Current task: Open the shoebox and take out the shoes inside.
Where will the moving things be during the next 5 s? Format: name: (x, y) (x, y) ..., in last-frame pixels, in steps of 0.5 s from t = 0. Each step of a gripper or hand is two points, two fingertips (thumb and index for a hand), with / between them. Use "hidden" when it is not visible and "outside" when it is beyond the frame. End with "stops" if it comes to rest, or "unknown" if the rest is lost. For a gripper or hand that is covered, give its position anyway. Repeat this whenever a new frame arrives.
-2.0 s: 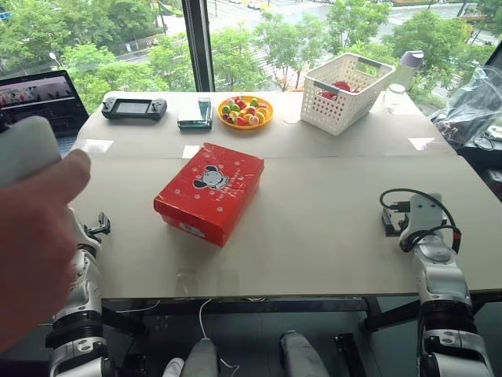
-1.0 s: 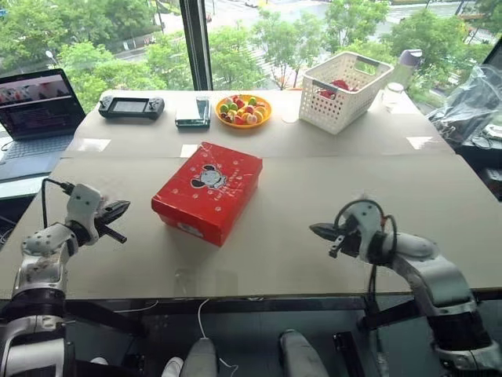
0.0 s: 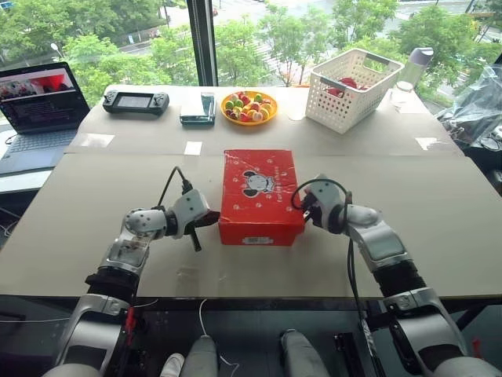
red shoebox: (260, 198) (264, 199) (260, 200) (260, 200) (260, 198) (252, 190) (229, 182) (221, 200) stops
left gripper: (224, 214)/(224, 217) (198, 216)/(198, 218) (174, 211)/(174, 213) (183, 214)/(183, 216) (187, 224)/(187, 227) (182, 222)/(182, 225) (166, 215)/(166, 218) (157, 194)/(157, 196) (184, 203)/(184, 206) (183, 183)/(191, 198) (182, 181)/(198, 209)
right gripper: (295, 208)/(296, 206) (303, 214)/(304, 211) (304, 227)/(304, 225) (302, 226)/(302, 224) (297, 212)/(297, 209) (264, 179)/(264, 177) (184, 134)/(184, 131) (235, 163)/(235, 160) (251, 188)/(252, 186) (248, 197)/(256, 173) (257, 192)/(263, 168)
human hand on the right: outside outside outside outside outside (33, 134)/(44, 123) (27, 168)/(45, 163) (13, 175)/(30, 170) (14, 175)/(31, 171) (15, 175)/(33, 171) (12, 176)/(29, 176)

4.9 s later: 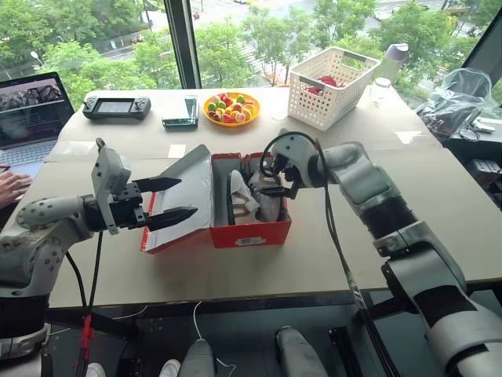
white sneaker with dark laces: (267, 192) (269, 194) (271, 195) (271, 194) (275, 191) (273, 184) (271, 171) (315, 144) (379, 144) (394, 171) hidden
left gripper: (182, 181)/(198, 209) (182, 181)/(198, 209) (183, 181)/(200, 208) (184, 181)/(201, 208) (187, 179)/(204, 208) (189, 178)/(205, 207) (188, 178)/(205, 207) (188, 178)/(204, 207) (189, 177)/(205, 206) (190, 176)/(207, 205) (193, 175)/(209, 204)
right gripper: (257, 191)/(263, 167) (256, 197)/(263, 175) (257, 199)/(265, 180) (259, 194)/(264, 185) (261, 180)/(264, 175) (262, 174)/(264, 170) (265, 161)/(266, 157) (314, 133)/(316, 129) (382, 141)/(385, 137) (383, 170)/(388, 165) (313, 177)/(326, 165)

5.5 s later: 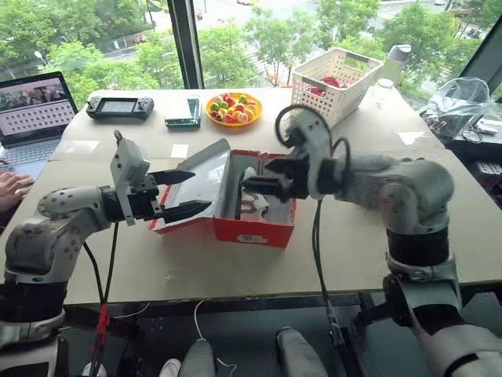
red shoebox: (228, 196) (229, 197) (229, 199) (228, 198) (233, 195) (234, 194) (234, 194) (234, 194) (234, 194) (236, 194) (243, 194)
white sneaker with dark laces: hidden (395, 183) (393, 183) (393, 183) (390, 182) (387, 182) (383, 181) (378, 180) (379, 179) (383, 179) (394, 186)
white sneaker with dark laces: (252, 197) (248, 199) (242, 200) (244, 198) (255, 176) (284, 180) (330, 192) (375, 203) (384, 204) (384, 206) (395, 210)
left gripper: (195, 174)/(212, 203) (197, 176)/(213, 205) (199, 178)/(215, 207) (199, 178)/(216, 207) (200, 176)/(216, 204) (202, 176)/(217, 204) (205, 176)/(220, 205) (208, 177)/(223, 206) (209, 177)/(224, 205) (204, 172)/(220, 199) (119, 197)/(133, 208)
right gripper: (242, 185)/(264, 165) (237, 201)/(250, 189) (234, 205)/(238, 200) (238, 204)/(240, 200) (247, 179)/(249, 174) (278, 181)/(280, 176) (329, 193)/(331, 188) (379, 204)/(381, 199) (390, 202)/(393, 192) (379, 215)/(381, 192) (375, 220)/(396, 207)
human hand on the right: (12, 175)/(30, 177) (15, 174)/(33, 172) (16, 174)/(35, 172) (20, 177)/(40, 173) (16, 175)/(34, 171) (15, 177)/(33, 173) (15, 180)/(33, 176) (15, 182)/(33, 179) (16, 182)/(35, 177) (21, 177)/(40, 172) (31, 170)/(50, 165)

